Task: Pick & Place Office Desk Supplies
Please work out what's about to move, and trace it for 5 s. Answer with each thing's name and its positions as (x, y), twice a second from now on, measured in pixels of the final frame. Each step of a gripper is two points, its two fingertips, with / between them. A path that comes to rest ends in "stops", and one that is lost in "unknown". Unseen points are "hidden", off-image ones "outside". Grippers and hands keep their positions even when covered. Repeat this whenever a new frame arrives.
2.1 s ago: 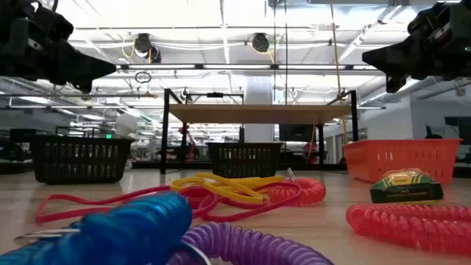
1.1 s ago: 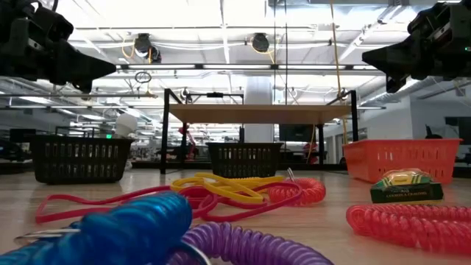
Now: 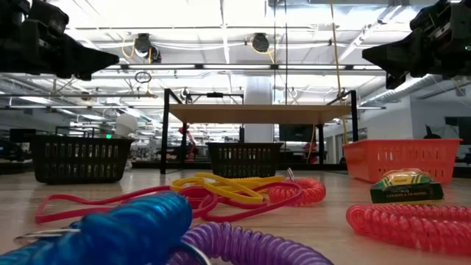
robot's left gripper: (118, 58)/(117, 57) (123, 58)/(123, 57) (133, 80)/(133, 80) (139, 58)/(139, 57) (141, 62)/(140, 62) (120, 106)/(119, 105) (116, 151)/(113, 149) (120, 175)/(93, 169) (131, 205)/(114, 211) (113, 220)/(96, 230) (97, 215)/(83, 225)
robot's right gripper: (363, 77)/(363, 77) (365, 50)/(365, 50) (362, 58)/(362, 58) (352, 74)/(352, 74) (351, 77)/(351, 77) (350, 80)/(350, 80) (349, 74)/(349, 74) (348, 75)/(348, 75) (349, 68)/(349, 68) stops

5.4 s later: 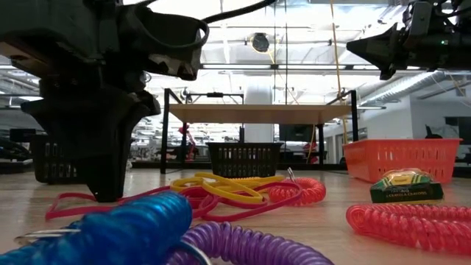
red rubber band: (127, 203) (134, 144) (141, 76) (165, 41) (151, 44) (157, 41) (197, 31) (173, 31) (211, 10) hidden (124, 43)
red rubber band: (241, 202) (203, 182) (159, 160) (160, 116) (138, 128) (132, 119) (168, 88) (169, 149) (170, 174) stops
yellow rubber band: (226, 187) (212, 186) (196, 185) (189, 186) stops
robot's left gripper: (111, 231)/(110, 232) (147, 108)/(147, 108) outside outside outside outside outside outside outside outside (112, 16)/(112, 16)

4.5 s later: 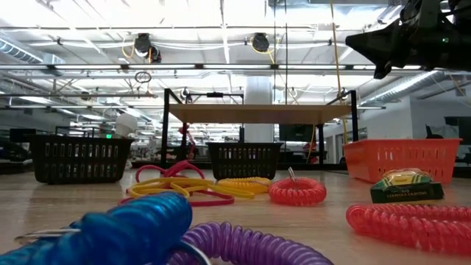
red rubber band: hidden (124, 43) (99, 68) (102, 72) (119, 42) (91, 82) (89, 132) (85, 165) (83, 170) stops
robot's left gripper: outside (112, 16)/(112, 16) (107, 41)/(107, 41) (106, 43)/(106, 43) (105, 12)/(105, 12) (103, 52)/(103, 52) (94, 121)/(94, 121) (93, 155)/(93, 155) (92, 155)/(86, 154) (118, 75)/(107, 65) outside

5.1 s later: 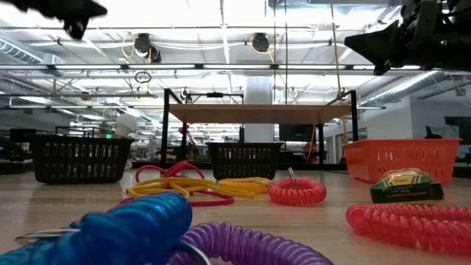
yellow coil keychain: (244, 185) (244, 185) (244, 185) (244, 185) (244, 185) (244, 185) (244, 185) (244, 185) (244, 185) (244, 185) (241, 126)
robot's left gripper: (108, 14)/(108, 14) (111, 42)/(111, 42) (112, 73)/(112, 73) stops
robot's right gripper: (347, 63)/(347, 63) (347, 64)/(347, 64) (347, 69)/(347, 69) (322, 69)/(322, 69) (288, 68)/(286, 71) (241, 107)/(236, 112) (229, 151)/(226, 156) (231, 160)/(228, 162) (236, 199)/(233, 196) (247, 207)/(246, 207) (241, 130)/(241, 130)

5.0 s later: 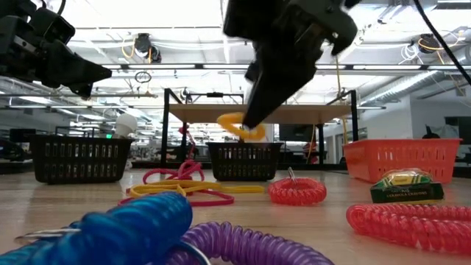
yellow coil keychain: (241, 126) hidden hidden hidden (343, 40) (288, 49) (244, 103) (236, 139) (238, 162) (239, 170) (239, 172)
robot's right gripper: (241, 130)/(241, 130) outside (335, 1)/(335, 1) (356, 36)/(356, 36) (348, 40)/(348, 40) (281, 54)/(281, 54) (241, 115)/(240, 115) (239, 158)/(239, 158) (238, 165)/(237, 165) (232, 84)/(232, 87) outside

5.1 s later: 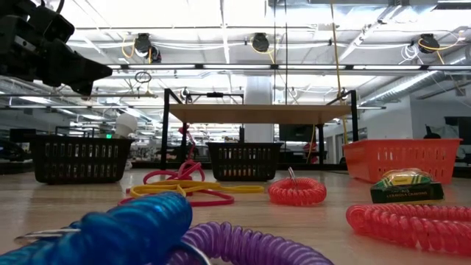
green and yellow crayon box: (406, 187) (406, 187) (406, 187) (406, 187) (406, 187) (406, 187) (406, 187) (406, 187) (405, 186) (388, 138) (368, 77)
robot's right gripper: outside (363, 8)/(363, 8) (373, 34)/(373, 34) (371, 51)/(371, 51) (352, 54)/(352, 54) (344, 76)/(341, 78) (366, 118)/(327, 122) (414, 162)/(354, 167) (416, 191)/(360, 190) (409, 214)/(362, 209) (385, 165)/(366, 170)

